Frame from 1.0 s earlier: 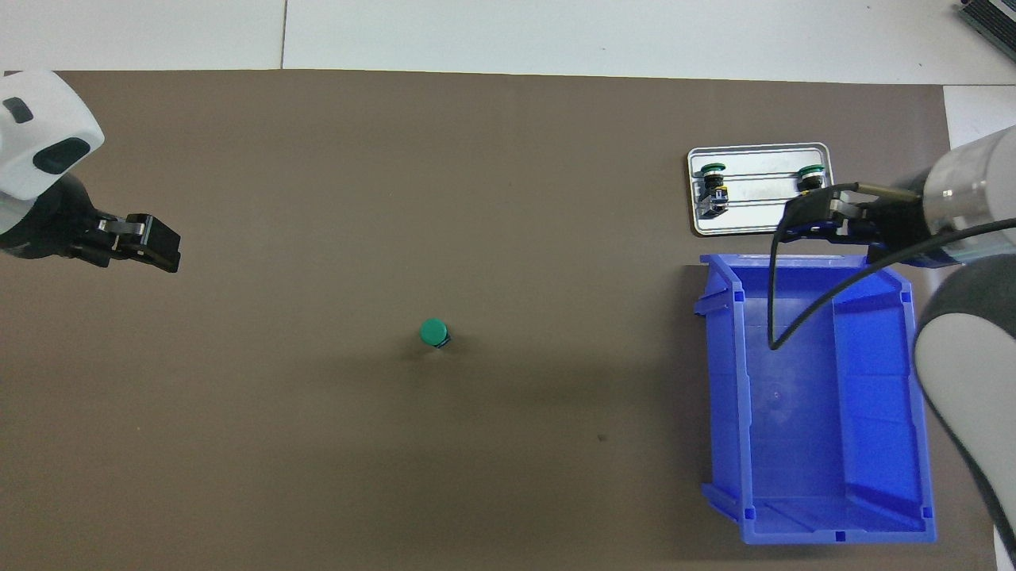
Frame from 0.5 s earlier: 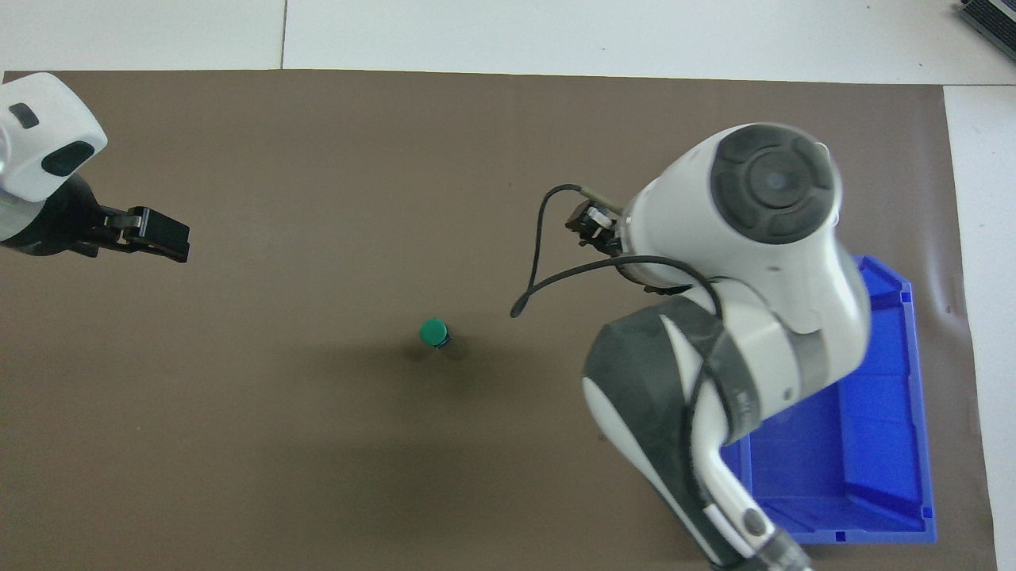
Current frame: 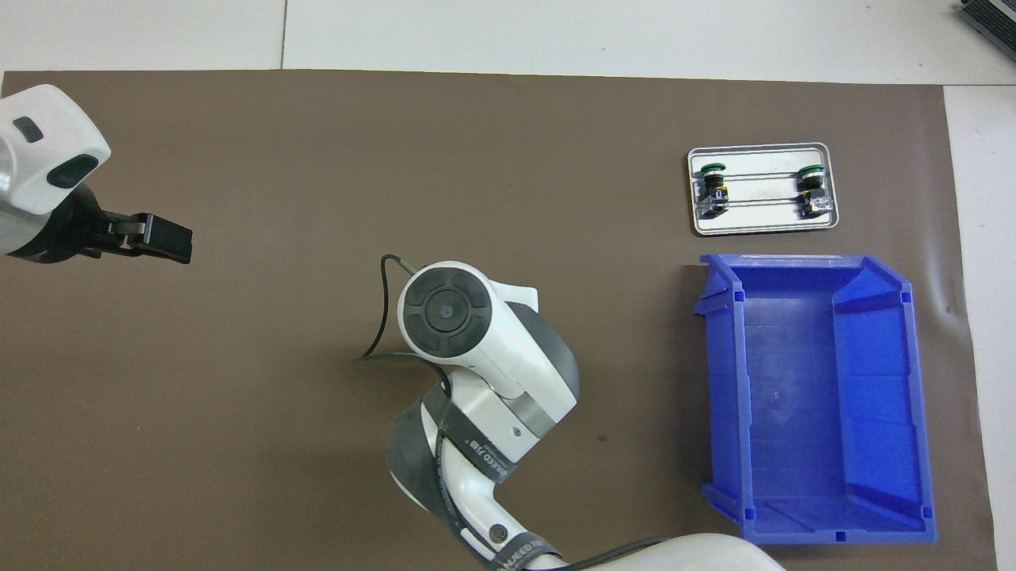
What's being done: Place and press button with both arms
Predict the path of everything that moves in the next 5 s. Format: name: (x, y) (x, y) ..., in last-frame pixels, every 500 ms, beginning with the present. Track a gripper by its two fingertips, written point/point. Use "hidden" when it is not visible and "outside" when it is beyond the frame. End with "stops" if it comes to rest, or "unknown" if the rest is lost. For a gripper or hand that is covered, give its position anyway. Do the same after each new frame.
robot's left gripper: (187, 255)/(104, 250) (182, 254)/(99, 245) (164, 238)/(77, 228) (147, 217)/(55, 207) (164, 202)/(78, 194) (174, 209)/(91, 201) (163, 223)/(78, 214) (164, 225)/(79, 217) (147, 225)/(61, 218) stops
robot's right gripper: (484, 339)/(443, 294) (457, 344)/(417, 303) (461, 343)/(420, 305) (457, 349)/(417, 313) (456, 352)/(419, 320) (449, 343)/(430, 325) (480, 305)/(459, 289) (650, 238)/(621, 224) (835, 268)/(803, 262) (821, 318)/(794, 313) (798, 325)/(773, 320)

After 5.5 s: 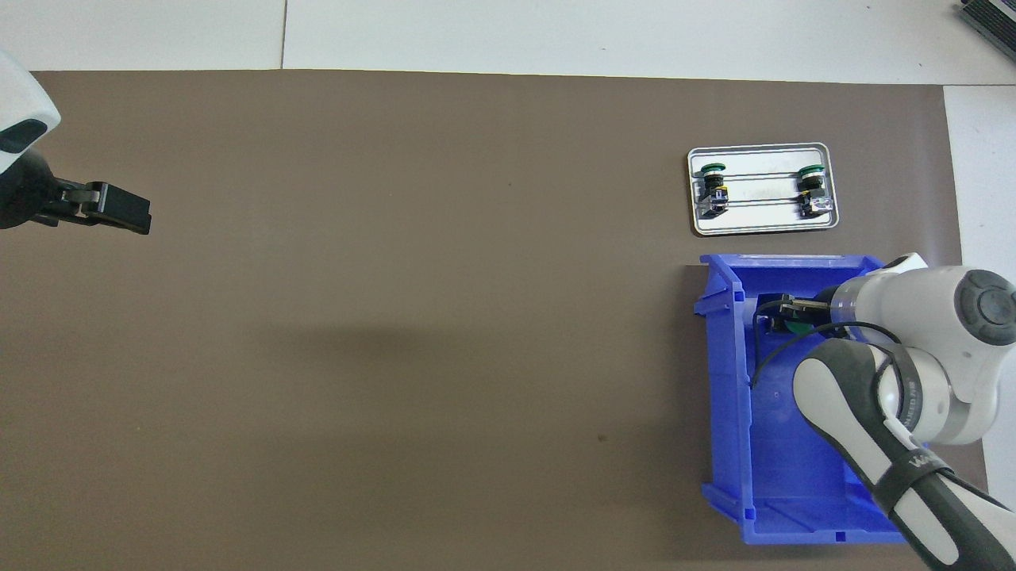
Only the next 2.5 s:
robot's right gripper: (817, 320)/(762, 309) (885, 288)/(819, 274) (985, 262)/(901, 249) outside/(946, 258) (997, 276)/(904, 270) (1011, 285)/(917, 279)

